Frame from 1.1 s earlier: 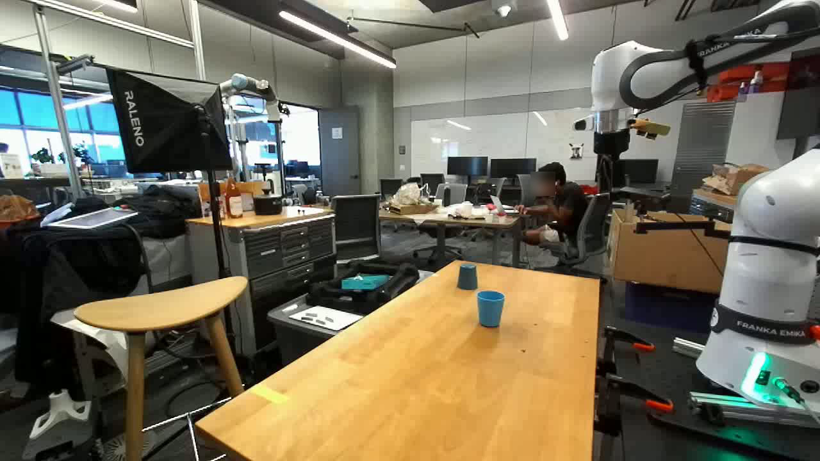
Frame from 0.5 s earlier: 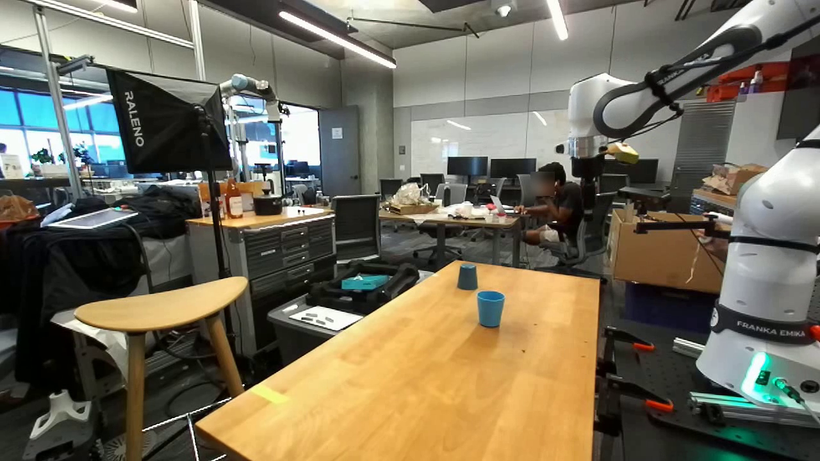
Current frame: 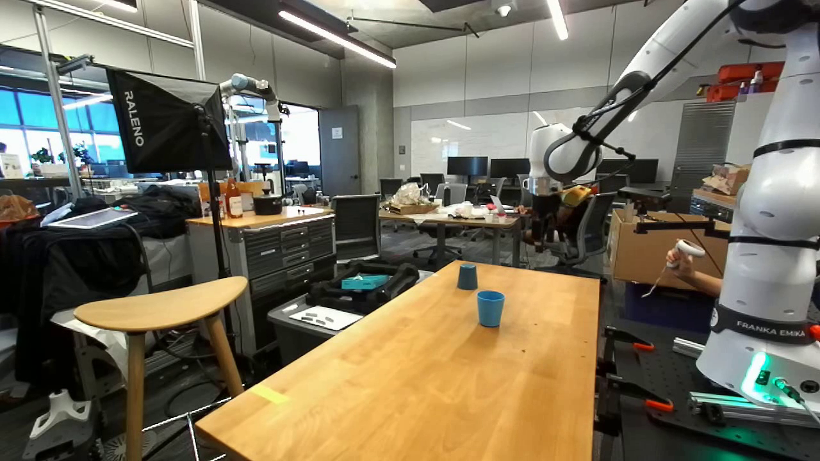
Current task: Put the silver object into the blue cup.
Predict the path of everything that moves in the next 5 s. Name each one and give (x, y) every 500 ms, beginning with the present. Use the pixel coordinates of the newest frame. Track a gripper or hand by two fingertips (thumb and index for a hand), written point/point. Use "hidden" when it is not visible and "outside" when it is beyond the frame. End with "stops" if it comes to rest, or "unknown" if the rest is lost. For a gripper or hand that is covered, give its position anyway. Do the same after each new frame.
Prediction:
human hand: (679, 250)/(669, 255) (671, 255)/(659, 262) (694, 256)/(681, 264) (698, 253)/(686, 260) (700, 248)/(688, 256) (703, 242)/(691, 250) (725, 214)/(714, 222) (721, 216)/(710, 224) (709, 229)/(697, 237) (697, 243)/(685, 251) (690, 247)/(677, 256)
gripper: (550, 241)/(541, 251) (515, 266)/(502, 275) (504, 284)/(490, 293) (512, 290)/(498, 298) (504, 295)/(497, 300) (500, 296)/(496, 299) (502, 277)/(499, 280) (508, 273)/(506, 275) (500, 274)/(499, 275) (500, 283)/(499, 285) (495, 298)/(495, 300)

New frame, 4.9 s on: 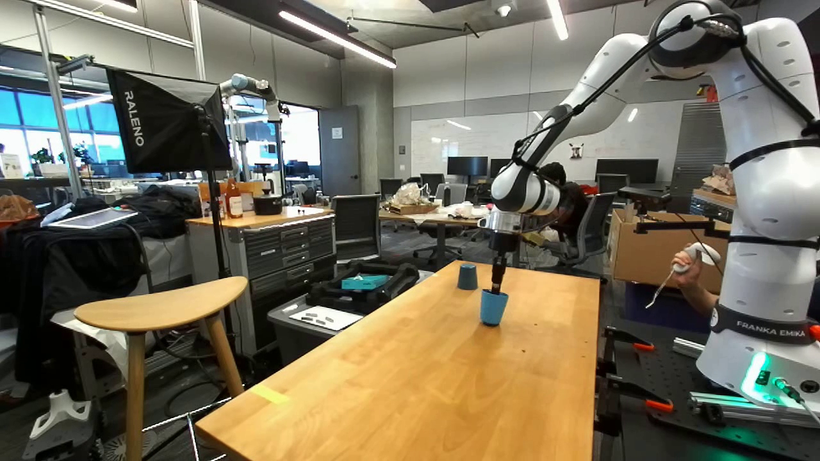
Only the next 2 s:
human hand: (688, 252)/(675, 261) (695, 232)/(684, 241) (702, 213)/(692, 220) (715, 186)/(701, 194) (728, 159)/(711, 168)
gripper: (496, 293)/(496, 295) (492, 307)/(491, 309) (486, 291)/(485, 297) (490, 265)/(490, 266) (516, 213)/(520, 218)

